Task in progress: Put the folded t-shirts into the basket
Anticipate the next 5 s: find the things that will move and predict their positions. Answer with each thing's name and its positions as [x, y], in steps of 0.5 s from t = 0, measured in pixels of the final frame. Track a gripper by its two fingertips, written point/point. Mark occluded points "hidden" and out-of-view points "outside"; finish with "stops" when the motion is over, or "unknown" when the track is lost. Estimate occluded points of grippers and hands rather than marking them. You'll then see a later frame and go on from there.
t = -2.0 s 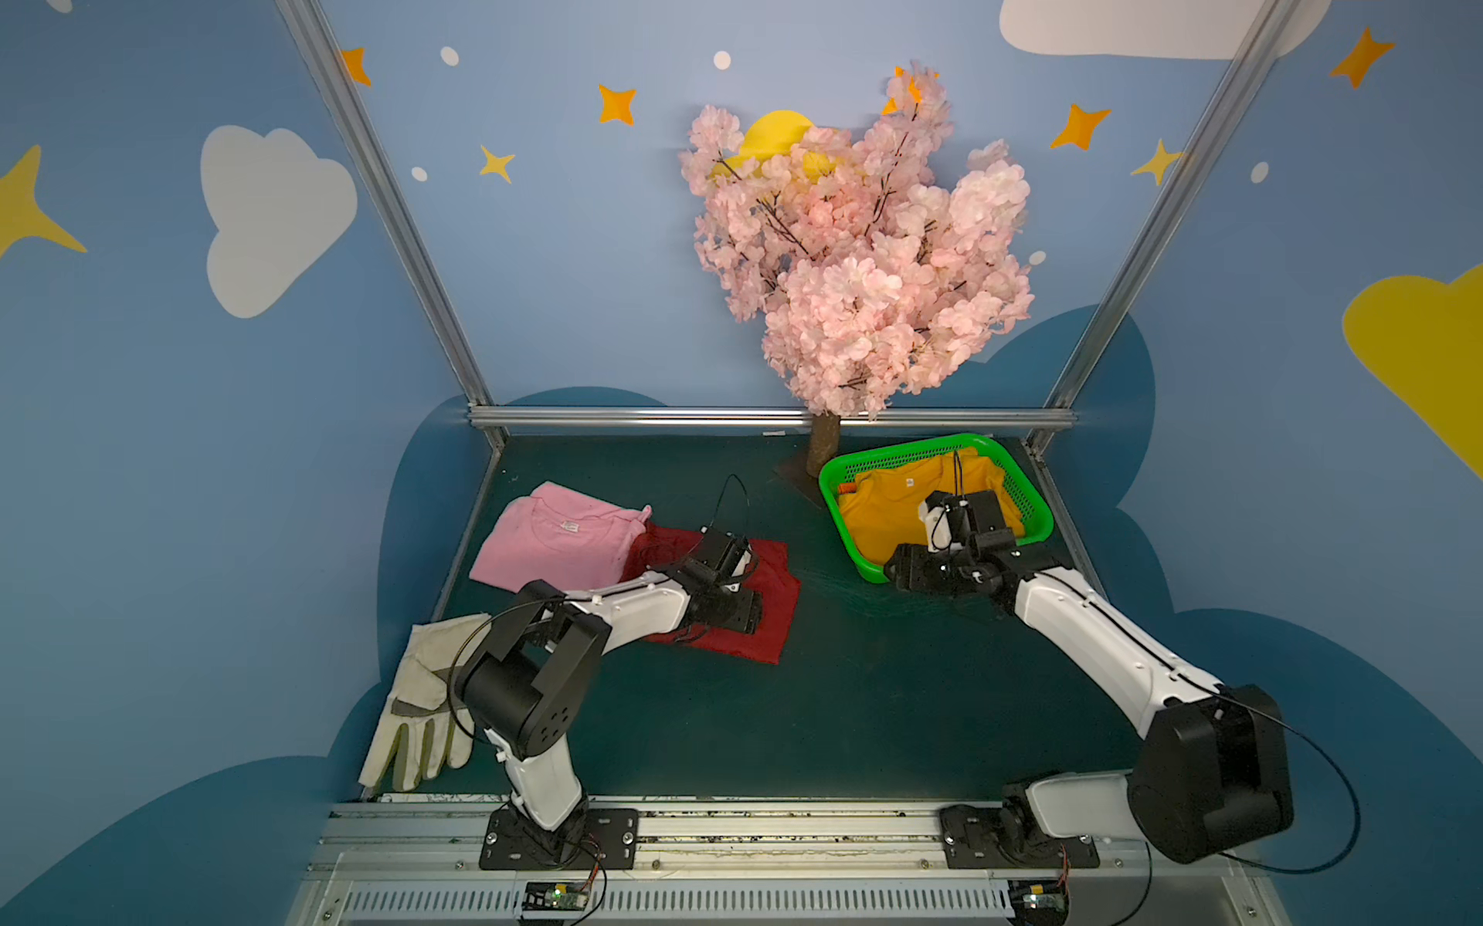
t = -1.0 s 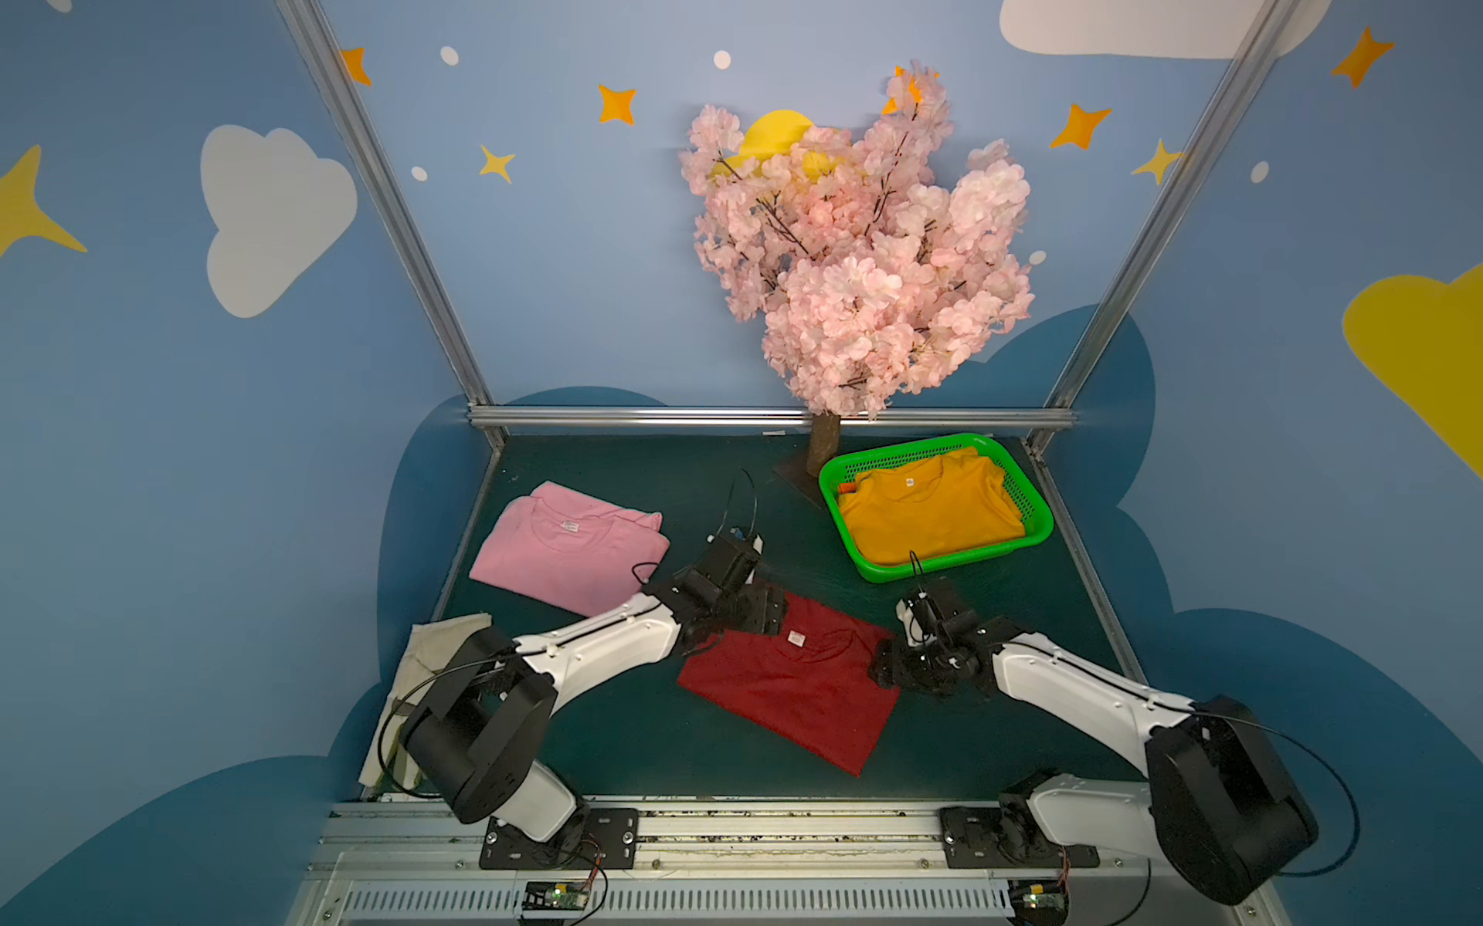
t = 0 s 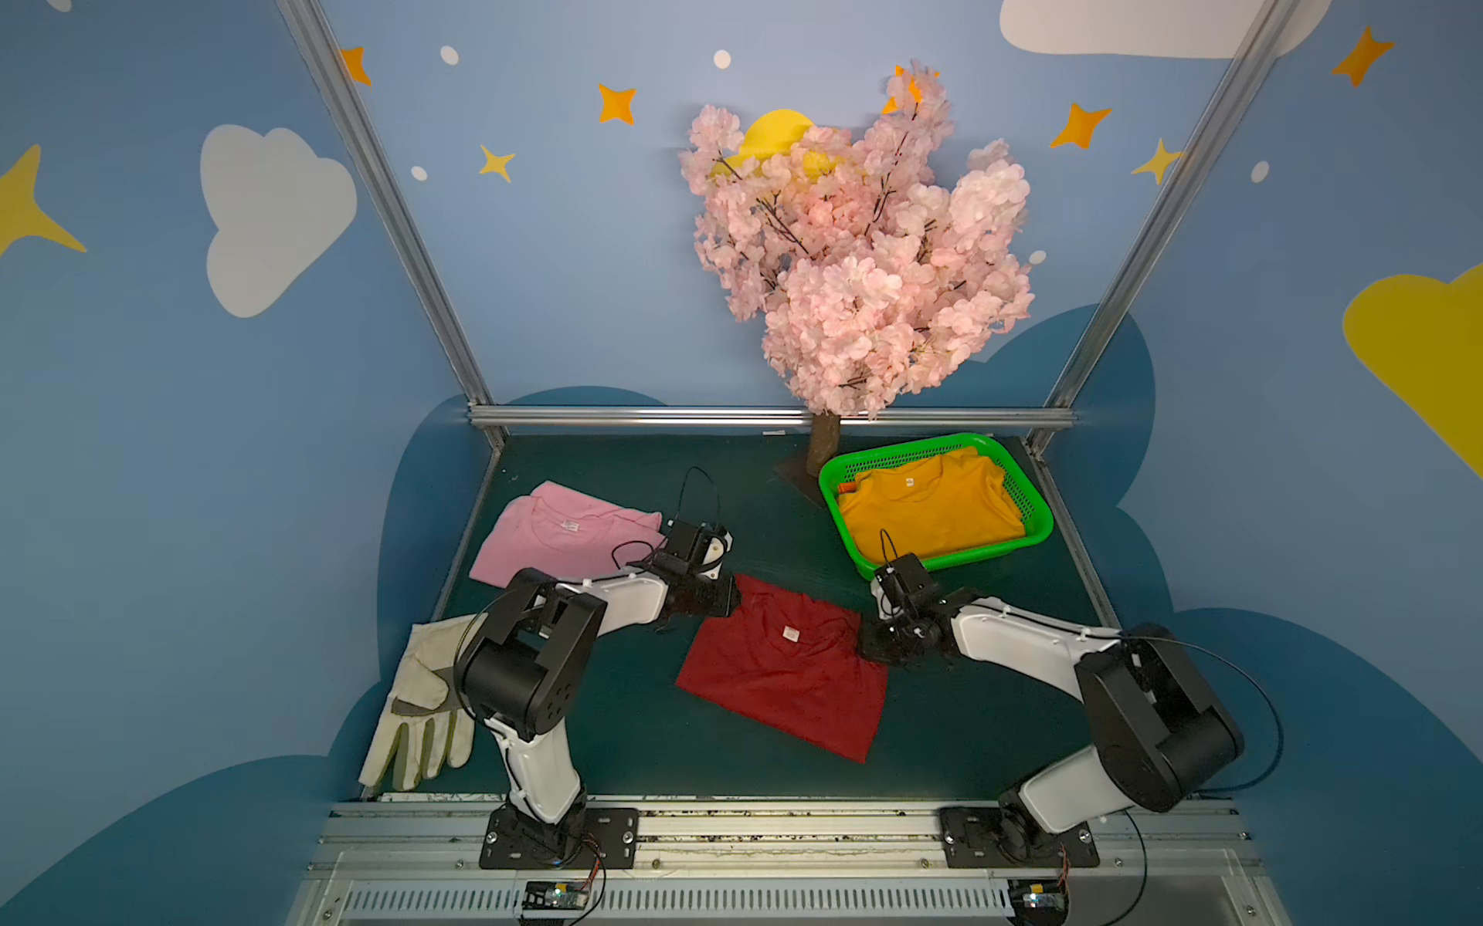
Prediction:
red folded t-shirt: [786, 664] [793, 660] [804, 613] [856, 558] [936, 495] [953, 479] [943, 493] [935, 498] stops
left gripper: [739, 595]/[737, 604] [723, 613]/[723, 620] [735, 586]/[732, 595] [784, 537]/[782, 546] [870, 488]/[868, 498] [911, 478]/[908, 490] [900, 481]/[896, 500] [829, 488]/[826, 516] [704, 516]/[703, 546] [646, 533]/[650, 561] [669, 545]/[671, 571]
right gripper: [862, 639]/[862, 651] [855, 611]/[855, 620] [874, 581]/[874, 590] [929, 527]/[929, 537] [998, 452]/[998, 463] [999, 428]/[999, 439] [978, 443]/[978, 461] [957, 461]/[957, 488] [941, 492]/[941, 521] [862, 524]/[864, 554] [834, 530]/[836, 560]

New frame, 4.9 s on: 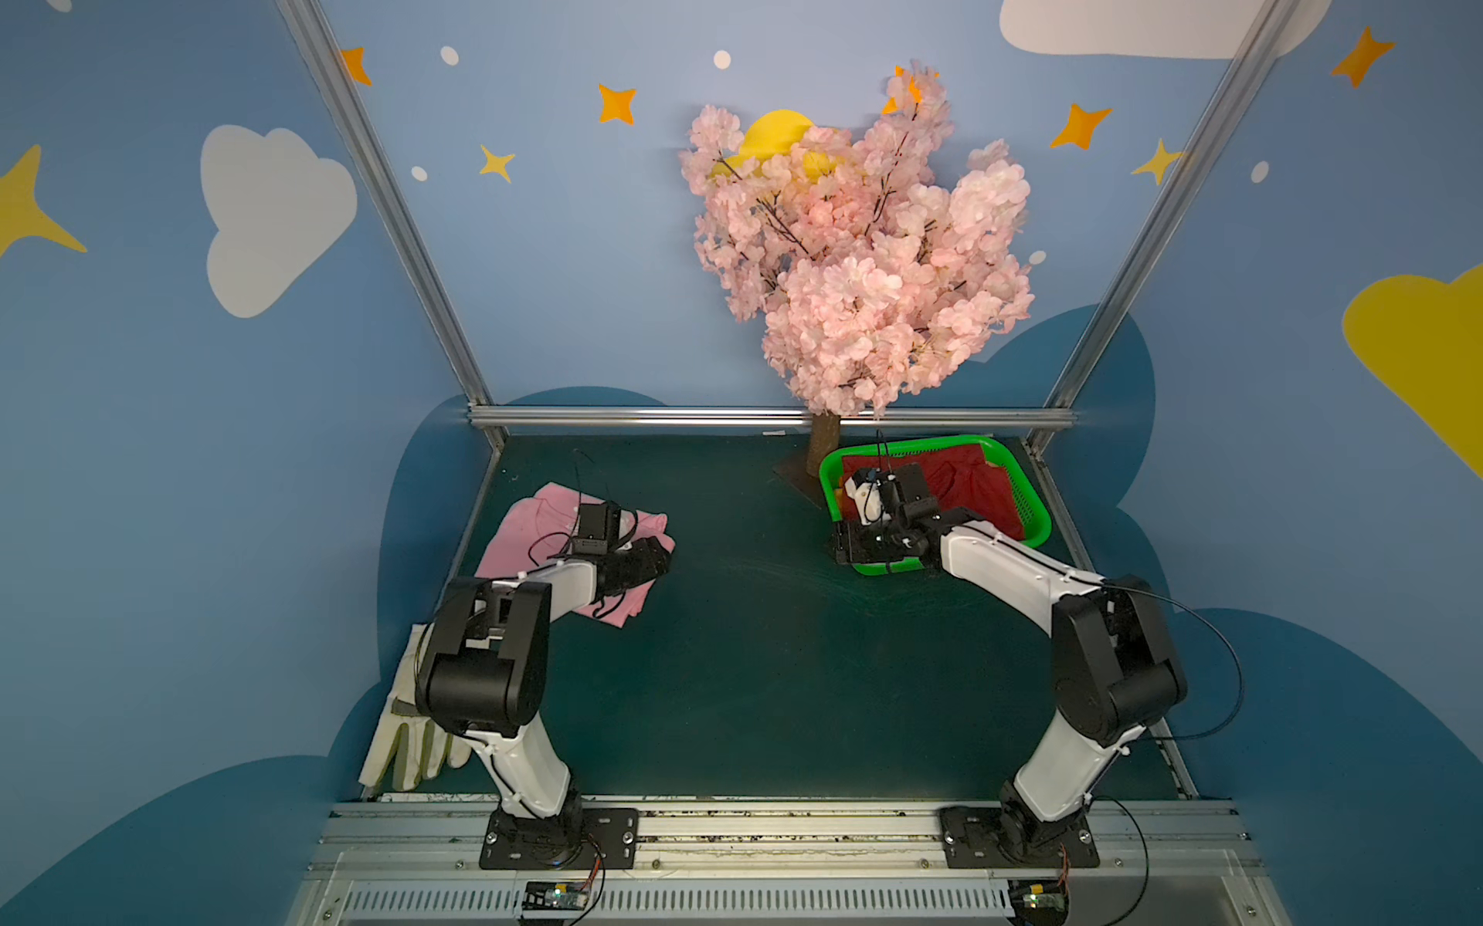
pink folded t-shirt: [577, 553] [584, 557] [589, 559] [653, 606] [702, 644] [712, 656] [714, 657] [714, 659] [741, 657] [785, 620] [846, 565]
left gripper: [665, 544]/[667, 569] [685, 547]/[686, 578] [675, 554]/[676, 585] [734, 619]/[732, 651] [749, 632]/[745, 662] [694, 587]/[692, 612] [681, 583]/[677, 597] [674, 594]/[671, 604] [689, 606]/[686, 613] [726, 579]/[724, 586] [793, 523]/[790, 530]
right gripper: [834, 530]/[837, 560] [831, 530]/[835, 560] [841, 544]/[845, 577] [856, 580]/[861, 614] [840, 605]/[844, 639] [804, 618]/[807, 651] [783, 623]/[783, 646] [783, 623]/[783, 637] [802, 607]/[802, 616] [848, 572]/[848, 581] [911, 523]/[911, 532]

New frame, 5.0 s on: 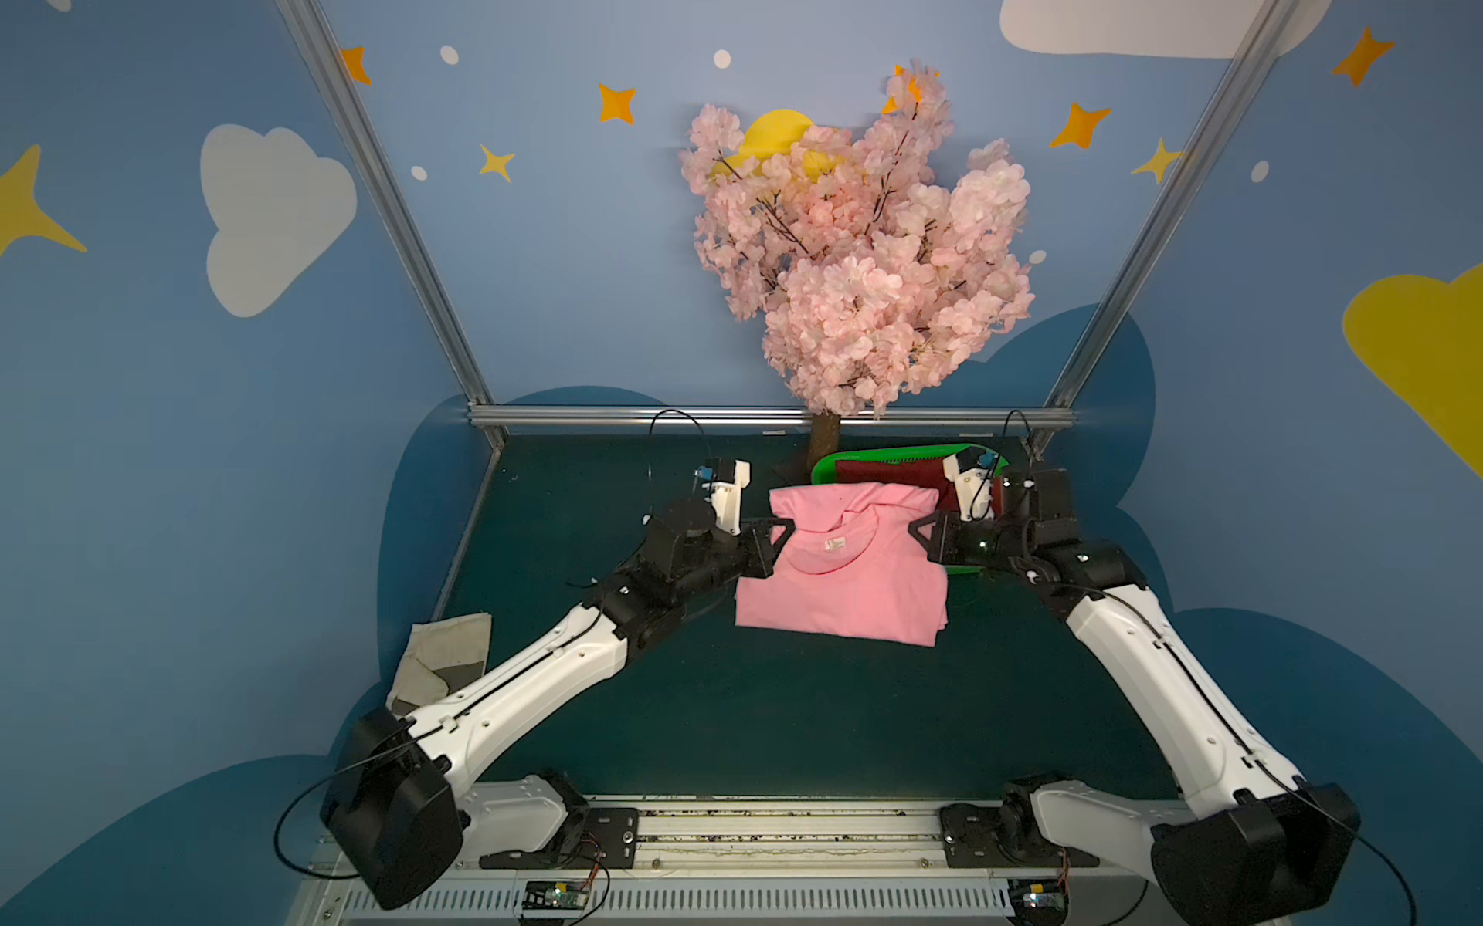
pink folded t-shirt: [846, 565] [929, 493] [941, 488] [937, 494] [933, 500] stops
left gripper: [793, 523]/[790, 530] [864, 461]/[862, 470] [883, 468]/[881, 477] [868, 474]/[863, 496] [854, 481]/[846, 515] [810, 535]/[797, 567] [730, 569]/[728, 604] [670, 581]/[671, 614] [631, 597]/[632, 629] [625, 587]/[625, 620] [642, 579]/[642, 612]
right gripper: [911, 523]/[911, 532] [996, 451]/[996, 461] [996, 438]/[996, 447] [991, 441]/[990, 458] [985, 445]/[983, 470] [900, 470]/[898, 493] [850, 477]/[848, 498] [908, 520]/[908, 551] [948, 579]/[948, 612] stops

